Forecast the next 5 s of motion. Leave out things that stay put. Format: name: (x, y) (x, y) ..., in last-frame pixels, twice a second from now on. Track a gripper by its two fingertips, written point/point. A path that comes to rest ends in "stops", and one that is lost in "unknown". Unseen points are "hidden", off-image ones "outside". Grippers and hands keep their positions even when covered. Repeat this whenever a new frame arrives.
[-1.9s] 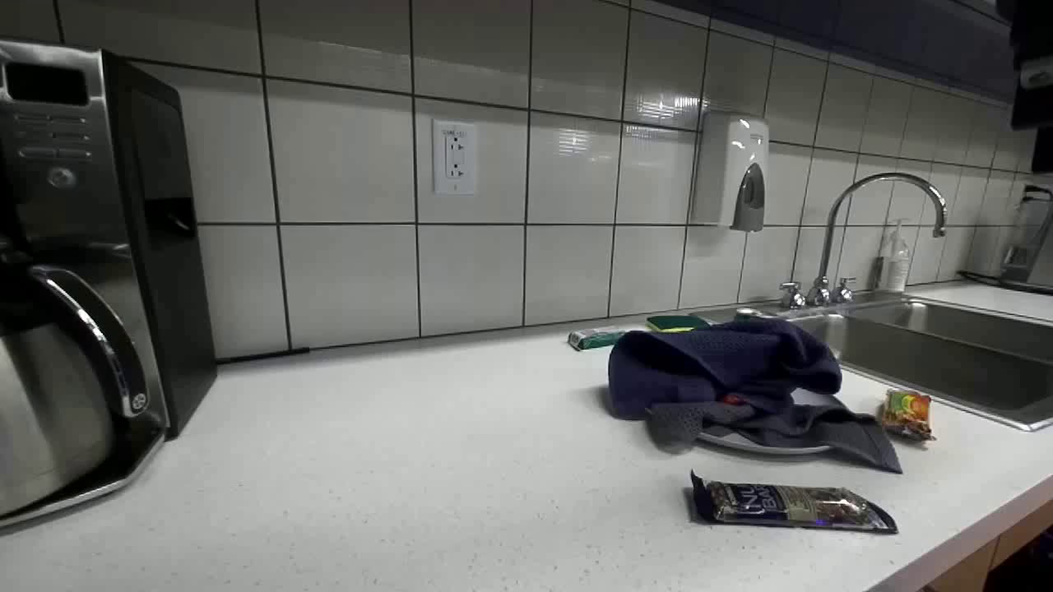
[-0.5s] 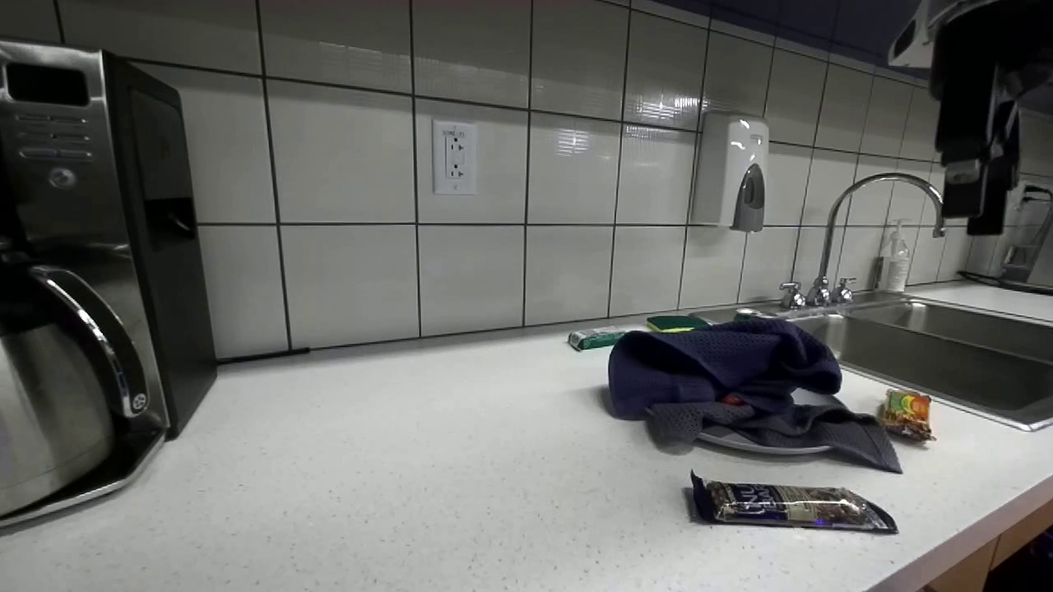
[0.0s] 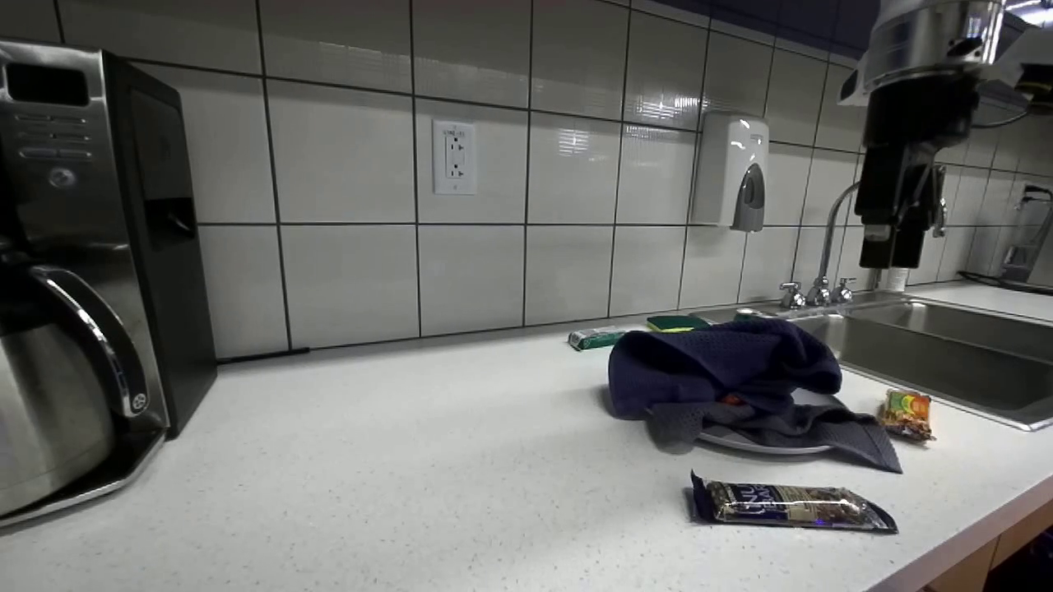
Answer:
navy blue towel: (721, 367) (721, 367) (719, 368) (717, 369) (716, 370) (709, 372) (705, 372) (702, 373) (701, 372) (699, 366) (686, 350)
gripper: (901, 267)/(879, 269) (866, 295)/(838, 303) (841, 312)/(808, 323) (812, 324)/(776, 336) (777, 342)/(743, 358) (761, 357)/(727, 375) (751, 354)/(717, 371) (738, 365)/(716, 377) (728, 374)/(724, 377) (728, 359)/(724, 361) (708, 315)/(705, 317)

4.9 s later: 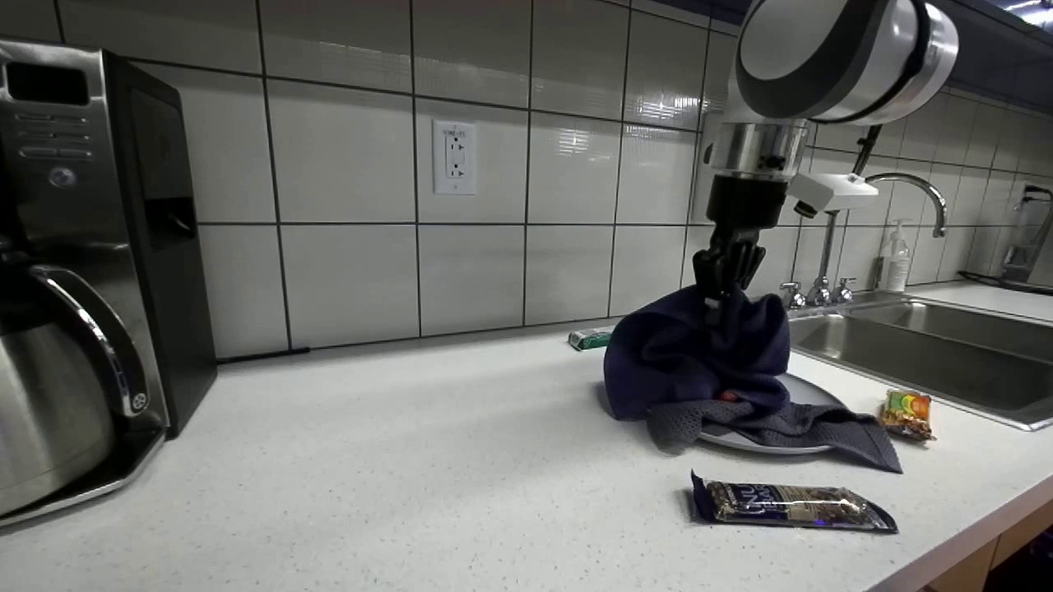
navy blue towel: (693, 352) (667, 345) (641, 339) (596, 341) (536, 344) (518, 357) (500, 370) (499, 379) (504, 386) (509, 393) (510, 395)
gripper: (716, 324)/(712, 325) (678, 298)/(674, 300) (639, 288)/(636, 290) (595, 287)/(592, 289) (548, 286)/(544, 288) (509, 292)/(505, 294) (510, 323)/(506, 325) (530, 357)/(527, 360) (542, 355)/(532, 365) (582, 315)/(562, 329) (642, 309)/(625, 319)

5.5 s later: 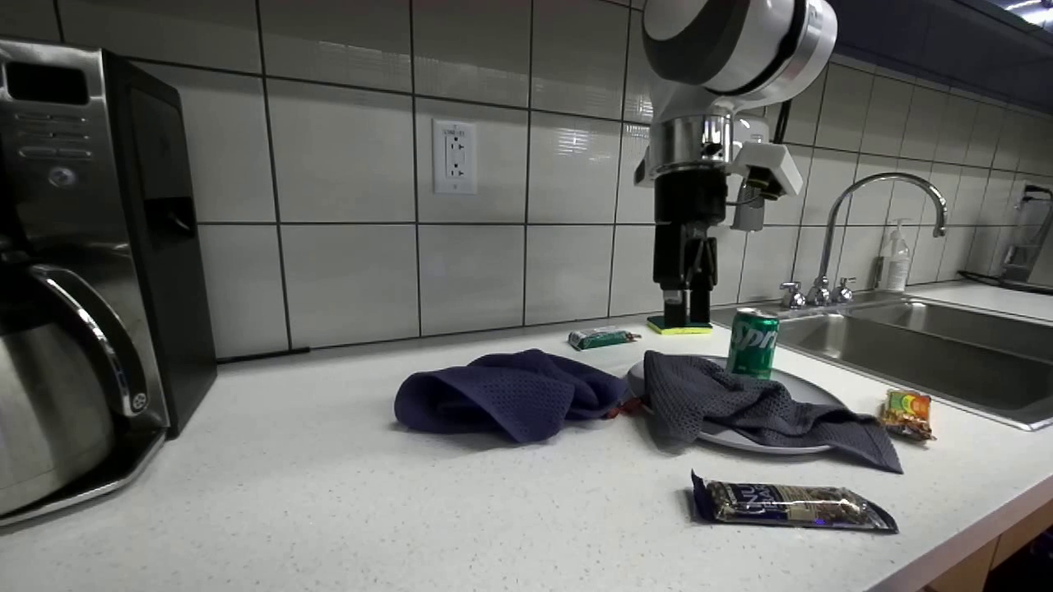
dark gray towel: (754, 409) (754, 409) (754, 409) (754, 409) (754, 409) (754, 409) (754, 410) (754, 409) (755, 406) (754, 403) (724, 375)
gripper: (696, 323)/(678, 328) (738, 339)/(727, 346) (771, 346)/(786, 359) (755, 350)/(779, 373) (743, 352)/(765, 380) (735, 371)/(759, 405) (729, 387)/(755, 425) (727, 388)/(750, 423) (729, 399)/(737, 412) (731, 399)/(733, 402) (718, 367)/(719, 370)

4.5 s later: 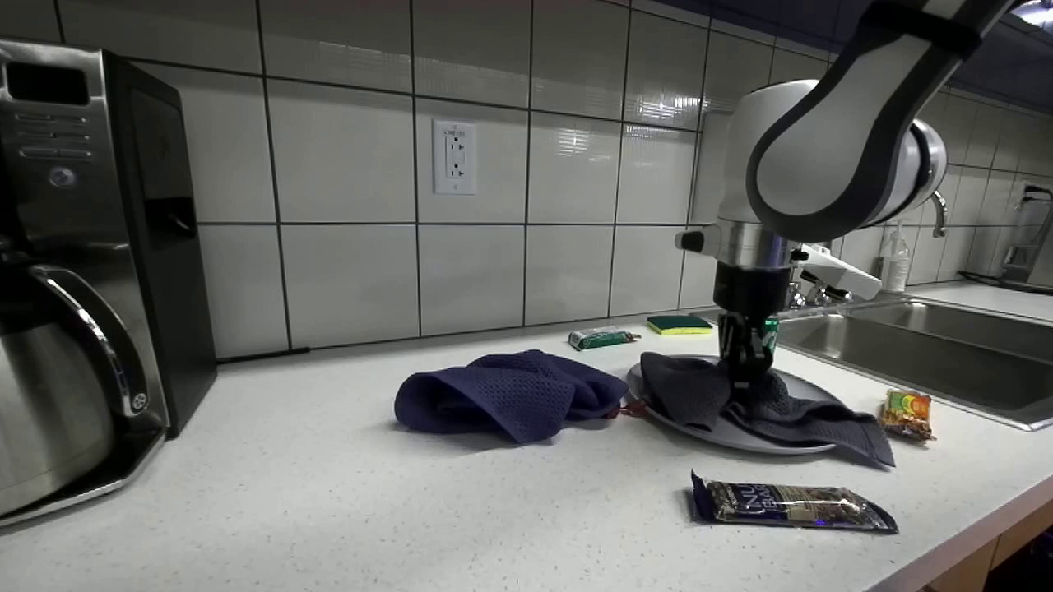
navy blue towel: (510, 395) (510, 395) (509, 395) (506, 395) (503, 396) (490, 398) (479, 401) stops
dark gray towel: (754, 403) (722, 373) (683, 352) (635, 345) (587, 337) (544, 328) (526, 332) (528, 346) (529, 361) stops
gripper: (731, 398)/(733, 401) (717, 364)/(718, 367) (683, 321)/(683, 323) (636, 310)/(636, 312) (585, 314)/(585, 317) (539, 307)/(539, 309) (518, 301)/(518, 303) (520, 314)/(520, 318) (542, 318)/(542, 335) (591, 308)/(595, 327) (631, 304)/(639, 318)

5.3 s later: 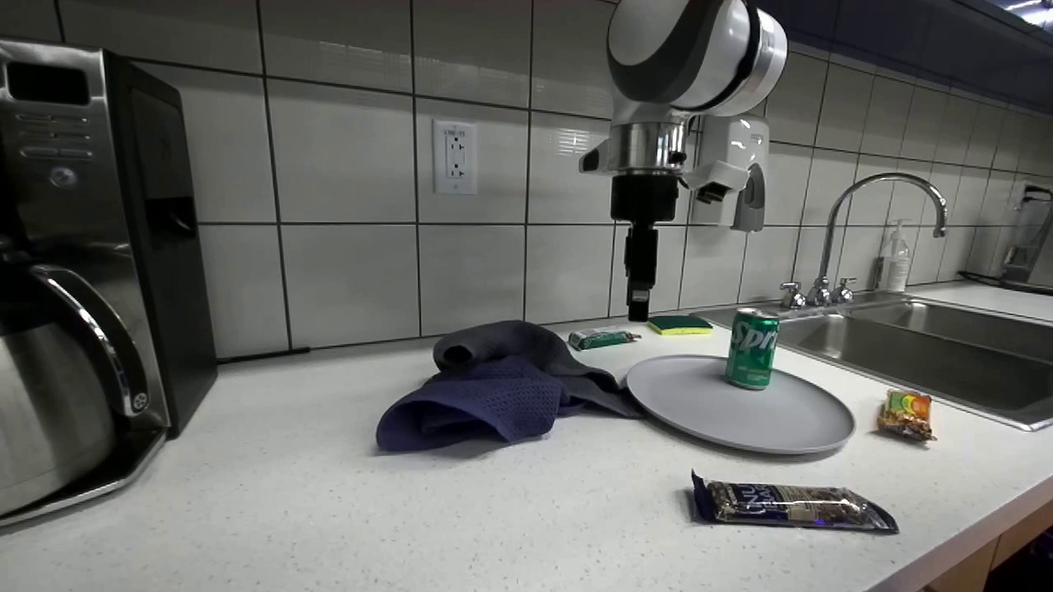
gripper: (632, 306)/(639, 321) (664, 292)/(663, 312) (704, 285)/(693, 307) (742, 277)/(723, 297) (757, 281)/(733, 298) (762, 287)/(736, 303) (771, 298)/(744, 314) (770, 309)/(742, 324) (767, 320)/(739, 337) (764, 332)/(743, 344) (763, 333)/(743, 344)

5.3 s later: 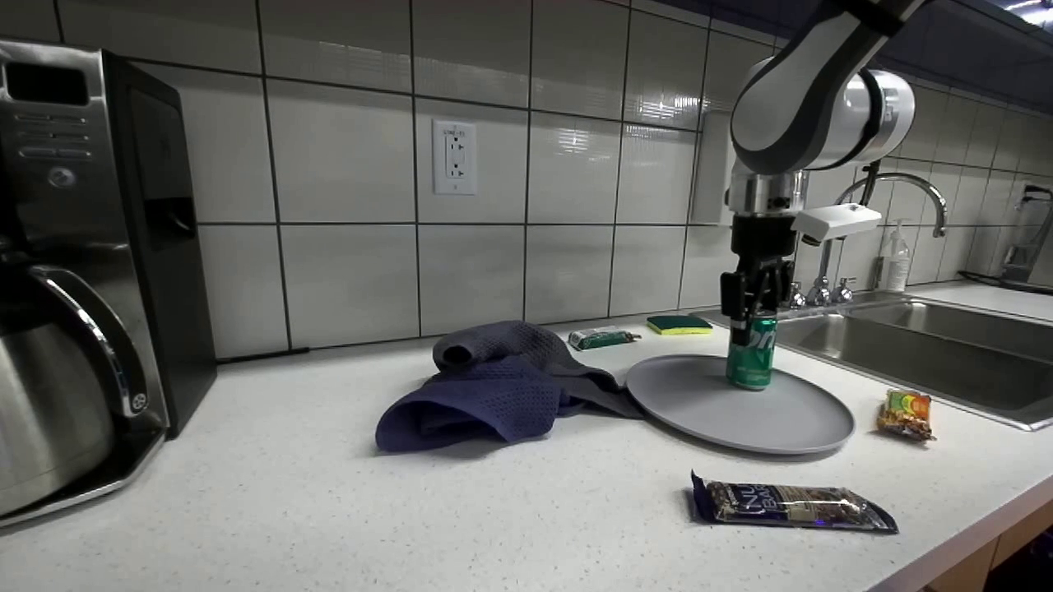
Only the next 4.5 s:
green Sprite can: (752, 349) (783, 339) (815, 330) (845, 322) (851, 338) (848, 341) (845, 344) stops
gripper: (763, 334)/(743, 345) (780, 313)/(759, 323) (826, 296)/(802, 304) (860, 307)/(834, 316) (867, 326)/(839, 336) (863, 330)/(836, 340) (861, 326)/(830, 337) (864, 318)/(824, 333) (863, 307)/(823, 323) (881, 288)/(840, 309)

